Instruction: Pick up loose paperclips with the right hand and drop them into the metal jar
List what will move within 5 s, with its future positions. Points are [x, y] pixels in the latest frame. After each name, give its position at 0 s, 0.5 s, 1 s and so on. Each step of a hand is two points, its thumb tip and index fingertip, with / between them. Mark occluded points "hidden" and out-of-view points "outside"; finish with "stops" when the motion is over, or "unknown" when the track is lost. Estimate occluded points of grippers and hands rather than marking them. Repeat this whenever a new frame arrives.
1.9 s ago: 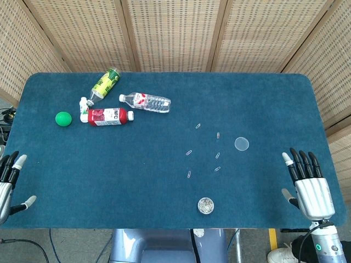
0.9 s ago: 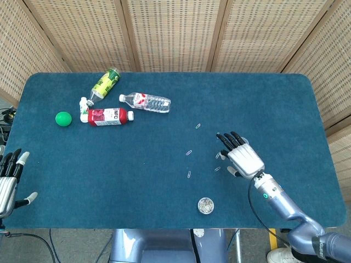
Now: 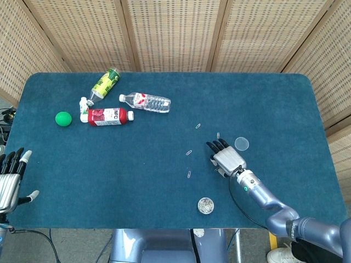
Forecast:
silver paperclip: [218, 169] [218, 169] [218, 171] [217, 173] [214, 183] [212, 196] hidden [206, 205] stops
right robot hand: [218, 169]/[216, 165] [219, 172]/[217, 168] [220, 173]/[217, 170] [219, 173]/[216, 171] [216, 183]/[213, 180] [211, 199]/[208, 196] [208, 205]/[205, 202] [208, 205]/[202, 201] [204, 193]/[196, 187] [195, 180]/[191, 177] [191, 177]/[187, 175]

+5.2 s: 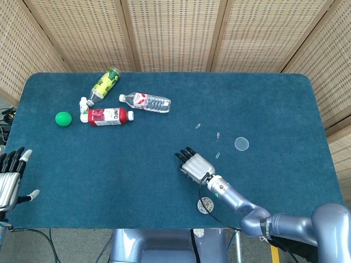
silver paperclip: [189, 174] [189, 174] [189, 174] [189, 174] [192, 176] [196, 178] stops
right robot hand: [190, 176]/[187, 174] [193, 175]/[190, 172] [195, 175]/[191, 172] [192, 176]/[188, 173] [194, 177]/[191, 174] [198, 180]/[194, 175] [197, 181]/[192, 175] [197, 180]/[193, 175] [199, 178]/[196, 173] stops

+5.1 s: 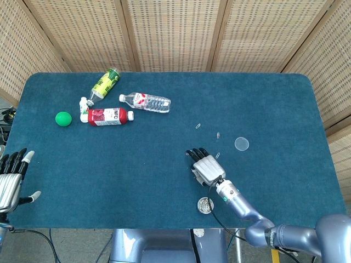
silver paperclip: [196, 176] [199, 185] hidden hidden hidden hidden [205, 206] stops
right robot hand: [197, 178]/[196, 176] [202, 191]/[201, 188] [208, 207]/[205, 204] [205, 207]/[203, 204] [206, 207]/[203, 204] [207, 197]/[204, 194] [211, 170]/[206, 162] [216, 157]/[209, 147] [217, 158]/[212, 151] [221, 159]/[217, 155] [224, 160]/[221, 156]

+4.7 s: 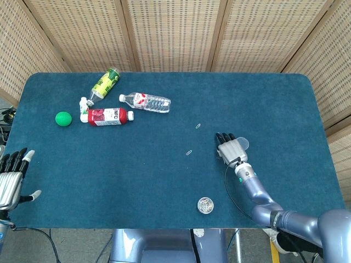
right robot hand: [223, 159]/[220, 156] [224, 160]/[222, 157] [219, 159]/[219, 154] [217, 160]/[216, 154] [217, 160]/[216, 155] [217, 160]/[217, 156] [217, 158]/[217, 157] [218, 157]/[218, 155] [218, 156]/[218, 154] [209, 171]/[208, 169] [205, 193]/[203, 191]

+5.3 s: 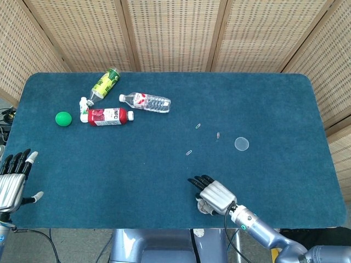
left robot hand: [43, 192]/[37, 152] [43, 192]/[37, 152] [43, 192]/[36, 152] [43, 192]/[36, 152] [42, 190]/[35, 150] [41, 189]/[33, 149] stops
right robot hand: [203, 205]/[201, 203] [203, 206]/[201, 204] [204, 206]/[202, 204] [203, 206]/[200, 201] [203, 185]/[199, 182] [198, 161]/[194, 161] [191, 155]/[186, 152] [188, 154]/[184, 150] [190, 155]/[187, 152] [194, 159]/[191, 155] [195, 164]/[193, 162]

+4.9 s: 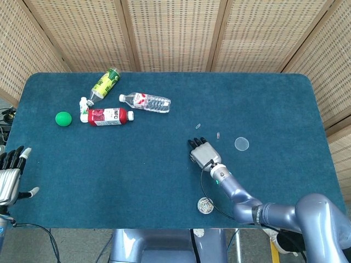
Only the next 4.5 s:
right robot hand: [196, 163]/[193, 161] [194, 172]/[190, 169] [189, 170]/[184, 164] [189, 168]/[182, 158] [190, 167]/[185, 161] [192, 167]/[188, 162] [192, 168]/[189, 163] stops

